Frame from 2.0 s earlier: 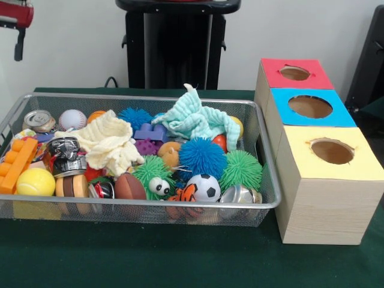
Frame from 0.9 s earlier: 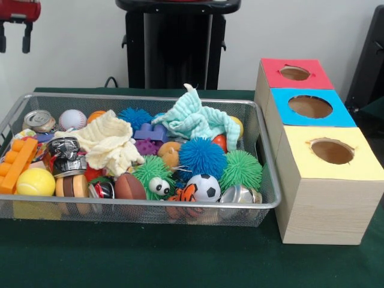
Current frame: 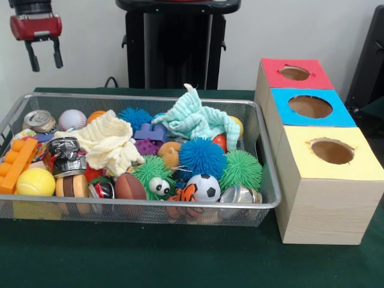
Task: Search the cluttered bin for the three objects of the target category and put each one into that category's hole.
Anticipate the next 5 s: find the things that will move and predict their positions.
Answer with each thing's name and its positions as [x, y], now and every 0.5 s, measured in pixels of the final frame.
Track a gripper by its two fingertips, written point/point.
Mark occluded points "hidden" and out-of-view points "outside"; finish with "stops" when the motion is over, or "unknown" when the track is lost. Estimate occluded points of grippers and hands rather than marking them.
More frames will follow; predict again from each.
gripper: [46, 64]/[29, 66] [61, 76]/[44, 79] [63, 86]/[45, 89] [82, 96]/[66, 100] [95, 99]/[79, 105] [92, 101]/[76, 106] [93, 103]/[77, 108] [123, 102]/[111, 109] [127, 86]/[120, 95] [115, 67]/[108, 76] [108, 50]/[100, 59]

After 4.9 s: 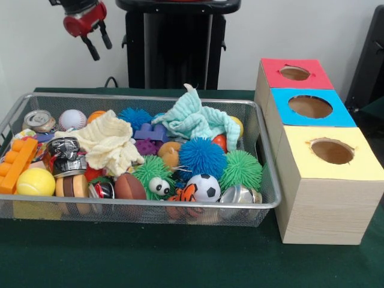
gripper: [107, 49]/[99, 58] [88, 47]/[74, 52] [77, 47]/[62, 51] [80, 62]/[63, 65] [86, 75]/[67, 78] [94, 86]/[76, 90] [101, 96]/[84, 101] [96, 99]/[79, 103] [85, 107]/[66, 110] [86, 109]/[67, 112] [91, 108]/[73, 112]

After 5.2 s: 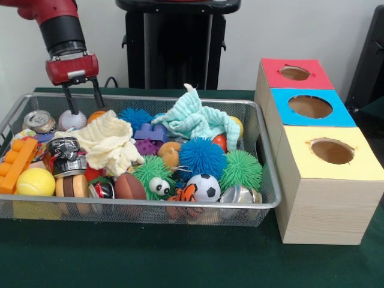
gripper: [95, 108]/[77, 112] [100, 109]/[82, 113] [102, 112]/[83, 117] [114, 120]/[96, 125] [117, 122]/[98, 126] [108, 128]/[89, 129] [103, 127]/[85, 126] [102, 127]/[83, 126] [102, 127]/[84, 126] [105, 123]/[87, 120] [108, 121]/[92, 116]

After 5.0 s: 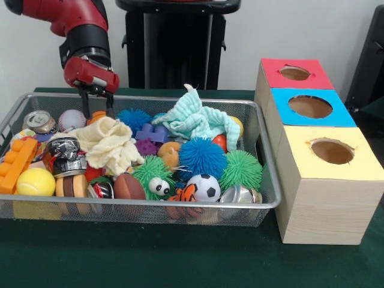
gripper: [108, 121]/[92, 116] [120, 123]/[106, 119] [126, 125]/[115, 121] [109, 122]/[99, 120] [102, 123]/[96, 124] [103, 124]/[97, 124] [92, 120]/[86, 120] [86, 117]/[79, 116] [95, 121]/[88, 120] [102, 124]/[95, 123] [116, 128]/[111, 128]

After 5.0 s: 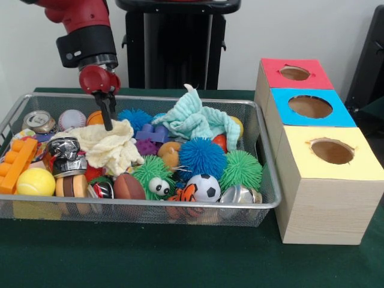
pale yellow cloth: [106, 145] [106, 145] [106, 144] [106, 143] [106, 143] [106, 143] [108, 136] [111, 122] [126, 101] [148, 87] [167, 97]
gripper: [116, 128]/[111, 128] [117, 128]/[112, 129] [116, 126]/[112, 127] [115, 124]/[111, 125] [114, 124]/[111, 125] [112, 124]/[112, 124] [120, 110]/[120, 110] [129, 75]/[129, 75] [136, 44]/[136, 44] [157, 25]/[157, 25] [168, 44]/[168, 44]

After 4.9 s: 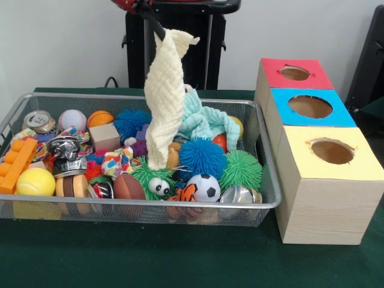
pale yellow cloth: [166, 94] [170, 107] [177, 111] [178, 117] stops
gripper: [165, 31]/[165, 31] [168, 53]/[168, 53] [173, 60]/[173, 61] [177, 60]/[178, 63] [161, 61]/[163, 66] [123, 64]/[124, 70] [105, 58]/[104, 65] [79, 49]/[75, 55] [70, 47]/[62, 53] [65, 46]/[56, 51] [59, 47]/[49, 51]

